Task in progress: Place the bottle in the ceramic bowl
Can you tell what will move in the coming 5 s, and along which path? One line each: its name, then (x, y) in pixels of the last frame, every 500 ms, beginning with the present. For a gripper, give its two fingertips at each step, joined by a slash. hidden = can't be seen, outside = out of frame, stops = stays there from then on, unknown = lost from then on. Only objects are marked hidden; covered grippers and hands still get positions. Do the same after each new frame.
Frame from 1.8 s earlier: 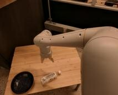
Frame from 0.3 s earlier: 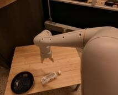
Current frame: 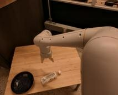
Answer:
robot's right gripper: (42, 62)/(53, 61) (42, 62)/(53, 61) (48, 61)/(60, 60) (58, 60)/(70, 61) (57, 61)/(69, 60) (55, 64)/(64, 59) (55, 65)/(59, 59) (54, 67)/(56, 59) (53, 70)/(49, 62) (53, 71)/(47, 63) (50, 78)/(42, 69)

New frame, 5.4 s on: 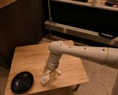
robot's right gripper: (51, 82)/(43, 73) (53, 84)/(46, 74) (54, 83)/(48, 73) (54, 82)/(49, 73) (53, 80)/(48, 71) (52, 81)/(47, 72) (53, 81)/(47, 73) (53, 81)/(48, 73) (55, 83)/(49, 73) (55, 82)/(49, 73) (51, 77)/(49, 75)

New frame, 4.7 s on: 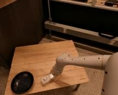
plastic bottle with white label: (51, 78) (49, 77) (45, 75) (38, 73) (30, 78) (25, 81) (25, 82) stops
robot's right gripper: (54, 80)/(50, 73) (51, 77)/(50, 76) (47, 74)/(46, 73) (40, 70)/(40, 69) (33, 75)/(33, 75) (28, 77)/(27, 77) (28, 80)/(25, 78) (29, 80)/(24, 78) stops

